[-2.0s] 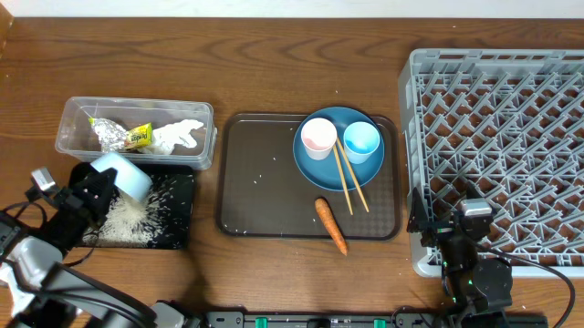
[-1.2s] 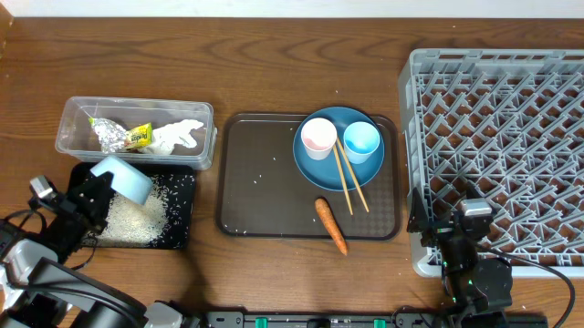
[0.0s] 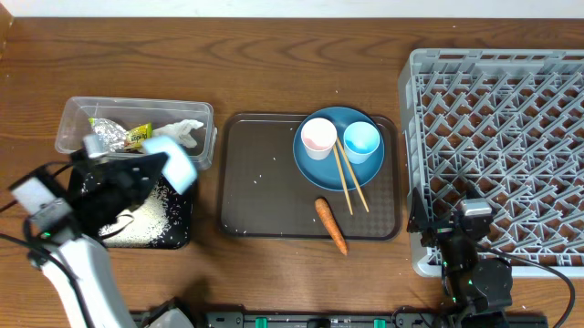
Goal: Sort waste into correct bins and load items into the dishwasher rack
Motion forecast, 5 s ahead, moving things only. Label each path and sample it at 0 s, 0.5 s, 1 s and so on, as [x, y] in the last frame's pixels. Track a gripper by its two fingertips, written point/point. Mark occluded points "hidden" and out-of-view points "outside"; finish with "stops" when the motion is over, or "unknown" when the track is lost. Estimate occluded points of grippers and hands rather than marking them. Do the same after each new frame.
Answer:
light blue bowl: [170, 163] [224, 198] [255, 199] [258, 201] hidden hidden [259, 201] stops
robot's left gripper: [171, 156]/[171, 155] [242, 191]/[243, 191] [281, 199]/[283, 199] [282, 204]/[289, 205] [277, 190]/[309, 191] [289, 196]/[326, 194] [298, 219]/[333, 211] [307, 214]/[338, 208] [314, 224]/[342, 220] [319, 225]/[335, 222] [321, 223]/[334, 221]

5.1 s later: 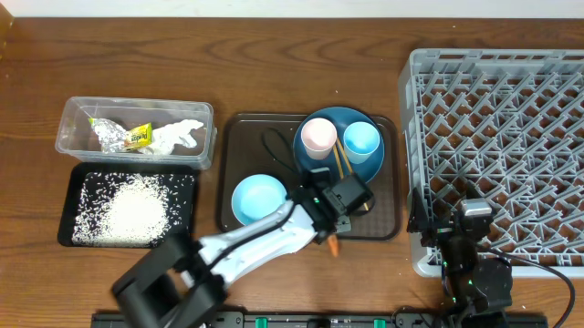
orange carrot: [328, 225] [288, 200] [181, 189] [135, 199] [136, 198] stops
robot's left gripper: [322, 219]/[334, 217] [279, 191]/[291, 186] [172, 184]/[182, 174] [124, 200]/[130, 189] [127, 205]/[133, 194] [125, 209]/[135, 191] [167, 169]/[181, 153] [231, 180]/[267, 167] [240, 177]/[278, 166] [251, 177]/[290, 172] [254, 177]/[288, 174]

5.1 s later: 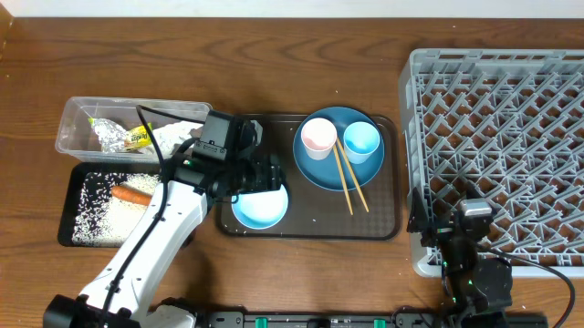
robot's left gripper: [256, 177]/[285, 174] [265, 176]/[266, 175] [258, 175]/[267, 174] [257, 175]/[267, 174] [254, 174]/[264, 173] [247, 172]/[263, 170] [227, 178]/[244, 173] [221, 194]/[238, 188] [221, 210]/[236, 203] [225, 211]/[238, 205] [230, 213]/[241, 207]
robot's right gripper: [415, 189]/[465, 184] [415, 189]/[465, 184] [415, 189]/[465, 184] [410, 190]/[458, 184] [419, 197]/[466, 191] [420, 179]/[473, 183] [372, 183]/[398, 182] [334, 194]/[358, 190] [322, 189]/[346, 185] [316, 183]/[340, 179] [314, 185]/[338, 180]

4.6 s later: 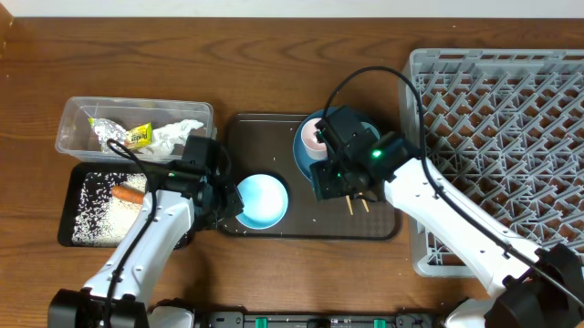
light blue bowl: [259, 201] [259, 201] [264, 199] [267, 198] stops
robot's left gripper: [225, 214]/[238, 207] [233, 213]/[244, 207] [245, 213]/[257, 208] [243, 213]/[255, 207] [243, 212]/[255, 207] [246, 210]/[250, 209] [244, 210]/[249, 208] [246, 210]/[247, 210] [244, 204]/[244, 203] stops
robot's right gripper: [314, 185]/[338, 181] [313, 185]/[338, 180] [302, 176]/[328, 171] [287, 194]/[310, 187] [280, 194]/[301, 187] [280, 194]/[302, 187] [280, 193]/[305, 185] [283, 195]/[310, 187] [282, 189]/[311, 178] [283, 188]/[309, 179] [283, 193]/[310, 183]

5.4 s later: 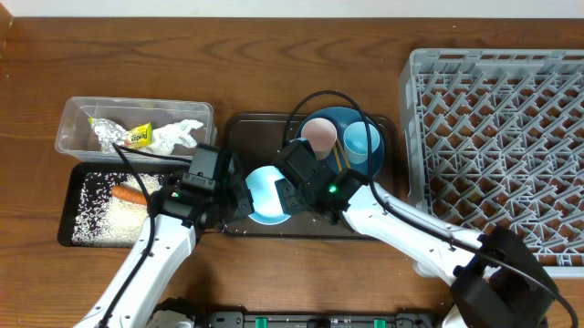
light blue bowl: [270, 195] [270, 195] [270, 195] [272, 193] [285, 181] [340, 135] [453, 83] [559, 73] [535, 81] [510, 90] [495, 96]
robot's left gripper: [244, 203]/[245, 203] [244, 203]/[245, 203] [244, 203]/[244, 203] [244, 202]/[247, 201] [241, 202]/[253, 199] [230, 198]/[245, 195] [225, 198]/[248, 194] stops
robot's right gripper: [282, 190]/[306, 183] [286, 186]/[299, 182] [294, 185]/[294, 185] [296, 183]/[296, 183] [302, 178]/[302, 178] [367, 110]/[367, 110] [518, 80]/[518, 80] outside [546, 66]/[546, 66] [513, 69]/[519, 66] [493, 80]/[515, 62]

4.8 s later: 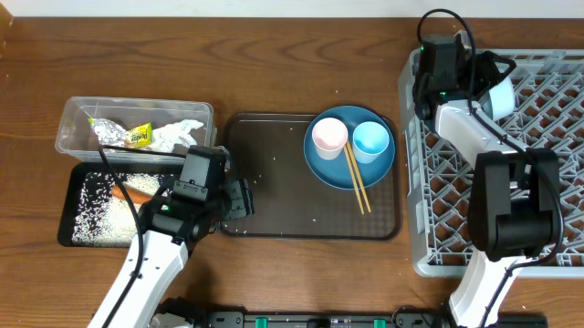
wooden chopstick: [353, 178] [353, 178] [353, 178] [353, 178] [353, 178] [353, 178] [353, 178] [353, 178] [353, 178] [353, 173] [380, 166]
robot's left gripper: [223, 199]/[251, 194] [223, 199]/[251, 194] [223, 199]/[251, 194] [223, 199]/[251, 194] [224, 196]/[252, 191] [224, 196]/[252, 191] [210, 197]/[251, 190] stops
robot's right gripper: [496, 79]/[515, 64] [472, 90]/[496, 63] [456, 107]/[483, 80] [424, 123]/[455, 113] [411, 152]/[445, 149] [380, 161]/[383, 160] [348, 172]/[354, 171] [348, 177]/[355, 175] [353, 177]/[353, 177] [353, 179]/[354, 179] [378, 176]/[378, 176]

